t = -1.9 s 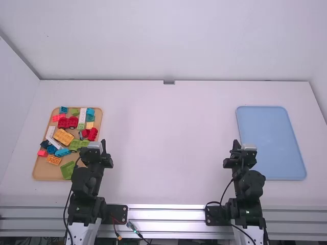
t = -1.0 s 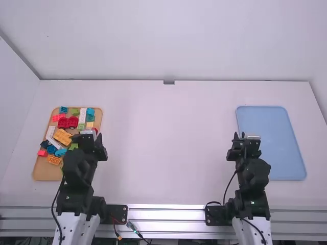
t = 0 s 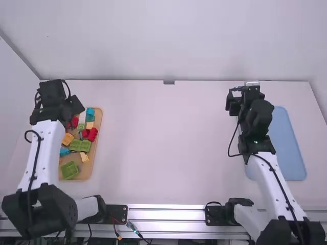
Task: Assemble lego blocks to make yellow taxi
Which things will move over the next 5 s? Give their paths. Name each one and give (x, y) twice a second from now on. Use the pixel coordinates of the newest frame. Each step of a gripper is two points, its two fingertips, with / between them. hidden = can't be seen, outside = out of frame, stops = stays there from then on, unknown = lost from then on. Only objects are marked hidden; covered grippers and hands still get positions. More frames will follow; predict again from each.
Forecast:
yellow wheeled car base: (63, 137) (63, 137) (63, 137) (63, 137) (63, 137) (63, 137) (65, 136) (87, 106) (141, 127) (177, 148) (175, 148)
robot's left gripper: (59, 115)/(76, 105) (42, 122)/(61, 108) (52, 135)/(69, 121) (56, 137)/(71, 125) (61, 144)/(75, 132) (60, 145)/(73, 133) (64, 143)/(70, 137) (78, 111)/(88, 106) (150, 119)/(157, 127) (175, 145)/(175, 156) (170, 144)/(169, 158)
robot's right gripper: (231, 91)/(252, 90) (227, 78)/(252, 76) stops

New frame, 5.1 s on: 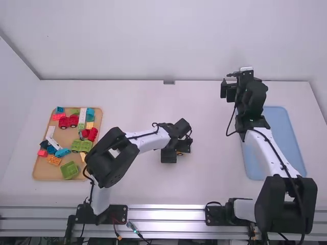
robot's left gripper: (169, 140)/(169, 160) (150, 115)/(157, 134) (81, 116)/(102, 109) (75, 133)/(93, 122) (79, 121)/(91, 118) (82, 122)/(91, 121) (85, 124)/(95, 123) (86, 126)/(93, 125) (79, 121)/(89, 119) (86, 122)/(92, 121) (83, 123)/(91, 122)

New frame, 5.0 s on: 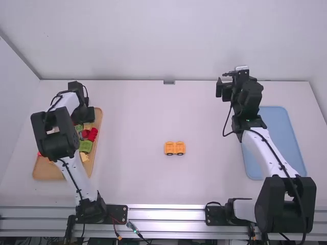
small pale yellow brick: (87, 127) (87, 127) (88, 128) (93, 124) (123, 124) (145, 140) (150, 149) stops
robot's left gripper: (83, 123)/(91, 122) (84, 127)/(92, 126) (86, 127)/(92, 126) (86, 124)/(91, 123) (130, 126)/(135, 125) (144, 142)/(148, 138) (150, 150)/(150, 146) (150, 156)/(151, 140) (147, 134)/(161, 120) (145, 97)/(160, 111) (146, 116)/(143, 136)

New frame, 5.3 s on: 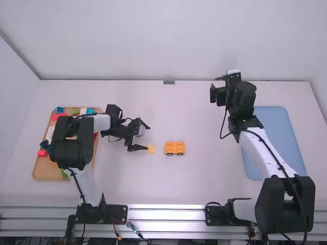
small pale yellow brick: (151, 149) (151, 149) (151, 149) (151, 148) (151, 142) (162, 143) (166, 144) (167, 145) (167, 145) (171, 146) (171, 146)
robot's left gripper: (151, 130)/(148, 149) (151, 137)/(150, 153) (151, 142)/(151, 154) (152, 145)/(152, 151) (152, 142)/(152, 147) (164, 140)/(164, 145) (168, 139)/(168, 144) (167, 142)/(168, 147) (168, 143)/(168, 148) (171, 144)/(172, 149) (171, 144)/(172, 149)
robot's right gripper: (213, 85)/(236, 80) (212, 85)/(236, 81) (212, 86)/(235, 82) (211, 86)/(235, 82) (211, 88)/(234, 82) (189, 130)/(196, 112) (182, 151)/(181, 131) (176, 153)/(177, 133) (176, 154)/(177, 138) (176, 152)/(176, 141) (177, 155)/(177, 139)

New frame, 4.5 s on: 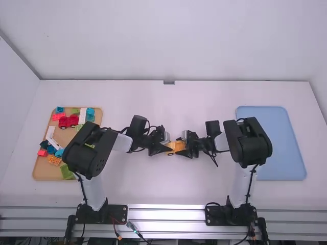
small pale yellow brick: (171, 146) (171, 146) (169, 142) (168, 139) (168, 139) (168, 141) (168, 142) (170, 143) (170, 143) stops
robot's left gripper: (171, 144)/(172, 149) (171, 144)/(172, 149) (170, 141)/(171, 146) (168, 136)/(169, 141) (167, 137)/(168, 141) (169, 139)/(169, 144) (168, 141)/(168, 146) (171, 141)/(171, 146) (171, 141)/(171, 146) (171, 142)/(171, 147) (172, 143)/(172, 148)

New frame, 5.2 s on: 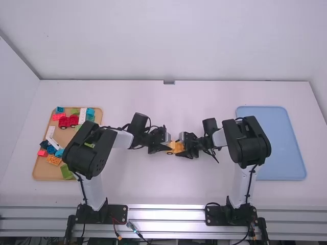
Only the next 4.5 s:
robot's left gripper: (172, 143)/(172, 148) (172, 144)/(172, 149) (172, 144)/(172, 149) (172, 141)/(172, 151) (173, 140)/(173, 141) (173, 144)/(173, 144) (172, 147)/(172, 147) (171, 146)/(171, 146) (170, 145)/(170, 145) (147, 99)/(153, 120)

